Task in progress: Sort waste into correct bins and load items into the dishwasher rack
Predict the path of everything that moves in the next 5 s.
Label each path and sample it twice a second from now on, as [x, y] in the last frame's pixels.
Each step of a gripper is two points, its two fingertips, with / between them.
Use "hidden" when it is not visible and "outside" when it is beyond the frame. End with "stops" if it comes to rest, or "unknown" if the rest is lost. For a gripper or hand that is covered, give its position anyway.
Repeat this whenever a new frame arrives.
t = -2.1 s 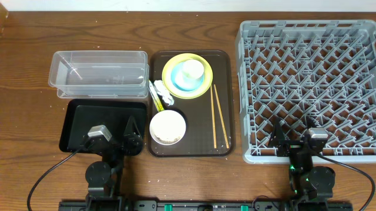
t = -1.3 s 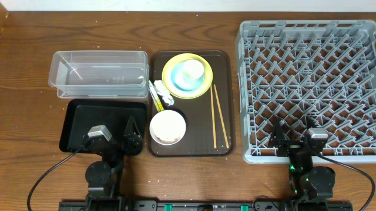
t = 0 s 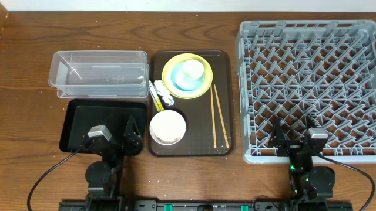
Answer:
yellow snack wrapper: [156, 97] [156, 97] [156, 97] [156, 97] [156, 97] [156, 97] [156, 97] [156, 97] [157, 96] [150, 91] [126, 81]
left gripper: [132, 117]/[102, 119] [132, 117]/[102, 119] [131, 115]/[101, 116] [130, 112]/[99, 110] [139, 95]/[111, 92] [152, 87]/[129, 83] [166, 97]/[150, 92] [164, 98]/[153, 96] [162, 96]/[156, 94] [153, 88]/[148, 86] [129, 78]/[124, 77]

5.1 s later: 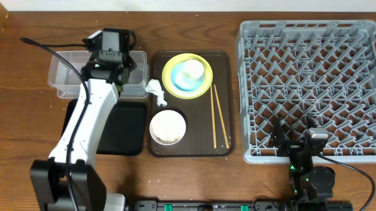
crumpled white tissue: [156, 92] [156, 92] [156, 92] hidden hidden hidden hidden hidden hidden [130, 70] [129, 69]
left gripper: [124, 76]/[119, 76] [133, 75]/[118, 73] [146, 83]/[121, 80] [169, 101]/[147, 91] [166, 99]/[151, 92] [163, 97]/[155, 93] [155, 90]/[149, 87] [143, 79]/[137, 77] [130, 72]/[122, 70] [143, 91]/[120, 87] [173, 118]/[153, 111]

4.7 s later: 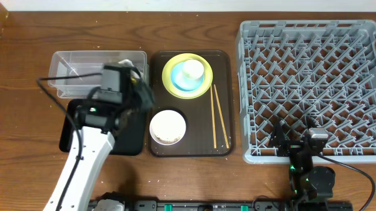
white bowl: [167, 127] [167, 127] hidden hidden hidden hidden hidden hidden [121, 114] [117, 108] [106, 106]
rice leftovers: [167, 130] [167, 130] hidden hidden hidden hidden hidden hidden [117, 121] [112, 122] [108, 128]
left gripper: [150, 102]/[125, 97] [188, 129]/[171, 121] [191, 132]/[176, 125] [188, 130]/[180, 126] [186, 129]/[182, 126] [185, 128]/[181, 126] [170, 122]/[166, 122] [145, 113]/[141, 115] [126, 105]/[122, 109] [115, 99]/[111, 104] [99, 99]/[96, 104]

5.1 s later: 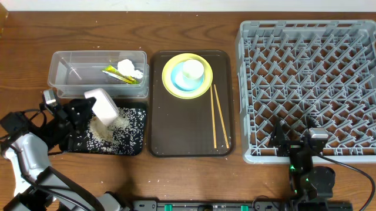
white bowl: [103, 107] [106, 110] [110, 108] [115, 109] [148, 113] [170, 121] stops
left gripper: [95, 100]/[92, 104] [99, 103]/[95, 107] [102, 100]/[99, 104] [107, 100]/[103, 104] [154, 106]/[150, 109] [188, 123]/[182, 120] [189, 121]/[178, 117] [178, 109]/[163, 103] [166, 100]/[146, 93] [150, 105]/[127, 100] [135, 110]/[107, 108]
right gripper: [277, 119]/[309, 118] [277, 119]/[309, 118] [277, 119]/[309, 118] [277, 119]/[309, 118] [277, 119]/[309, 118] [277, 119]/[309, 118] [278, 118]/[310, 116] [282, 110]/[314, 108] [277, 102]/[306, 98] [233, 93]/[252, 85] [189, 83]/[197, 73]

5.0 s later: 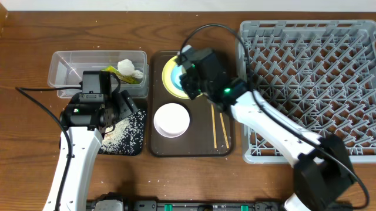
white cup: [193, 70] [192, 66] [192, 62] [199, 47] [221, 47] [239, 47] [244, 46] [247, 45] [250, 46] [255, 51] [257, 53]
right gripper: [189, 83]/[197, 73] [191, 78]/[197, 70] [192, 72]/[197, 66] [203, 57]/[206, 53] [226, 54]/[229, 50] [246, 51]/[248, 48] [250, 52]/[252, 48] [252, 53]/[253, 49] [251, 57]/[253, 53] [250, 63]/[252, 59] [262, 57]/[265, 51]

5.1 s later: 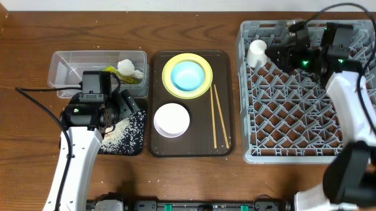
light blue bowl: [187, 76] [187, 76] [187, 76] [186, 76] [187, 77] [189, 79] hidden [340, 53] [323, 65] [318, 67] [317, 66]
right gripper: [266, 54]/[270, 47] [216, 77]/[225, 66] [200, 79]/[209, 72] [199, 77]/[204, 73] [197, 79]/[202, 76] [211, 72]/[216, 69] [279, 42]/[284, 40] [327, 48]/[333, 45] [302, 53]/[313, 45] [291, 52]/[306, 44] [285, 50]/[304, 43]

